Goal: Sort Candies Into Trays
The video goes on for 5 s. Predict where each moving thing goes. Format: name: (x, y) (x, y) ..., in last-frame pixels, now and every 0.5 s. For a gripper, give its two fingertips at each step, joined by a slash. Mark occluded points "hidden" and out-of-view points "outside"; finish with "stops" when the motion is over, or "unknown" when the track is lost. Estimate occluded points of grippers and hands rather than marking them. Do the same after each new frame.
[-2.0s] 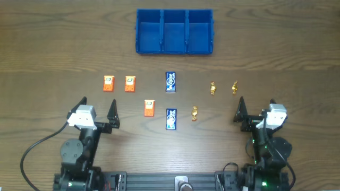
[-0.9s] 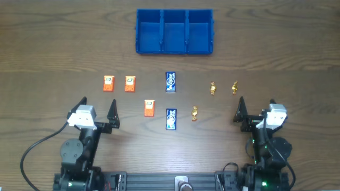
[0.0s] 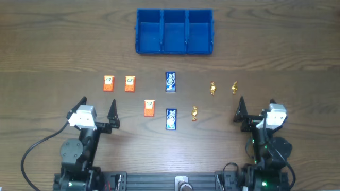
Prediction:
robot's left gripper: (90, 94)/(118, 99) (89, 94)/(117, 99) (89, 94)/(117, 99) (90, 96)/(118, 101) (84, 68)/(116, 74) (105, 67)/(131, 67) (96, 75)/(120, 72) (101, 79)/(123, 80) (101, 77)/(121, 80) (105, 78)/(118, 80) (108, 78)/(115, 79)

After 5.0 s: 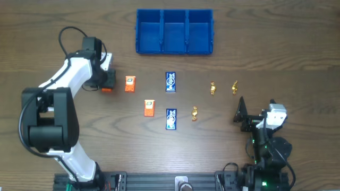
orange Tic Tac box: (107, 83) hidden hidden hidden (151, 40) stops
orange Tic Tac box: (130, 84) (130, 84) (130, 84) (130, 84) (130, 84) hidden hidden hidden (131, 45) hidden hidden
robot's left gripper: (108, 78)/(115, 79) (121, 7)/(131, 9) (147, 15)/(155, 16) (140, 14)/(163, 17) (107, 11)/(140, 14) (122, 78)/(145, 80) (127, 83)/(147, 84) (133, 83)/(141, 83) (133, 44)/(141, 44) (145, 8)/(154, 8) (139, 18)/(162, 19)

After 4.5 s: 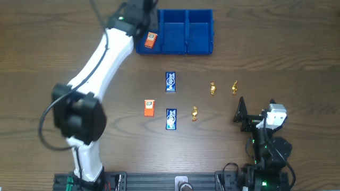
orange Tic Tac box: (149, 108) (149, 108) (149, 108) (149, 108) hidden hidden hidden hidden hidden hidden (143, 41)
robot's left gripper: (145, 8)/(154, 8) (139, 18)/(162, 19) (129, 28)/(161, 29) (140, 98)/(162, 99) (144, 106)/(164, 107) (149, 107)/(159, 107) (147, 101)/(156, 101) (125, 7)/(137, 7) (144, 20)/(153, 20) (138, 17)/(158, 17) outside

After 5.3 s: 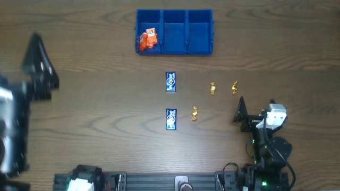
robot's left gripper: outside/(40, 26) (58, 85)/(99, 93) (92, 91)/(120, 100) (94, 93)/(121, 102) stops
robot's right gripper: (242, 97)/(270, 99) (242, 97)/(270, 99) (242, 97)/(270, 99) (242, 97)/(270, 99) (242, 97)/(270, 99) (245, 94)/(271, 98) (243, 71)/(268, 79) (185, 92)/(209, 93) (164, 120)/(190, 119) (158, 121)/(182, 122) (160, 120)/(183, 121)

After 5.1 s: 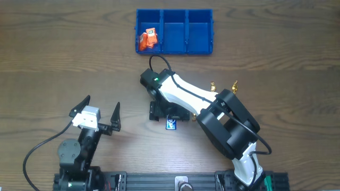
blue Eclipse mint tin: (171, 119) (171, 119) (171, 118) (171, 115) hidden hidden hidden hidden hidden (169, 40) (169, 40)
robot's right gripper: (160, 120)/(182, 120) (160, 118)/(177, 118) (166, 120)/(177, 120) (167, 117)/(175, 118) (157, 32)/(167, 32) (168, 17)/(177, 17) (168, 19)/(177, 19) (159, 19)/(184, 17) (154, 40)/(182, 36) (156, 85)/(180, 82) (161, 83)/(182, 83)

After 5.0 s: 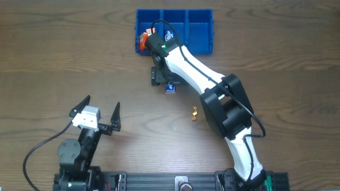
blue Eclipse mint tin: (171, 82) (171, 82) (169, 82) hidden hidden hidden hidden (182, 40) stops
robot's right gripper: (161, 83)/(182, 83) (164, 85)/(177, 85) (168, 85)/(174, 85) (164, 25)/(173, 25) (168, 14)/(176, 14) (169, 26)/(177, 25) (162, 26)/(187, 25) (185, 64)/(217, 63) (175, 106)/(200, 104) (180, 113)/(204, 112) (184, 113)/(207, 114)

